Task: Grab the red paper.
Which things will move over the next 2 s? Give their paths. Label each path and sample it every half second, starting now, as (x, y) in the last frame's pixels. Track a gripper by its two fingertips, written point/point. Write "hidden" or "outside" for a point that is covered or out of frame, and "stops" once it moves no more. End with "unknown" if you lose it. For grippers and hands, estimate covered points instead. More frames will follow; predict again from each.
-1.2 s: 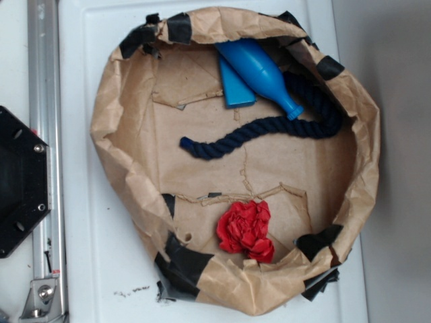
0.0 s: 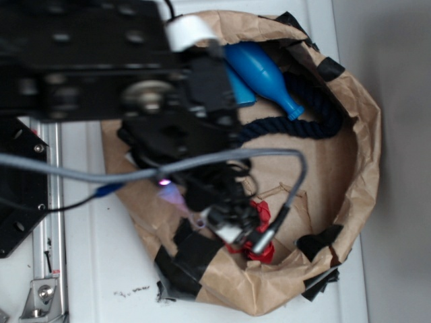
crumpled red paper: (245, 230) (247, 232) (248, 235) (249, 237) (249, 239)
robot's right gripper: (172, 158)/(229, 202) (214, 150)/(274, 183) (211, 200)/(263, 226) (227, 229)/(256, 247) (228, 205)/(244, 227)

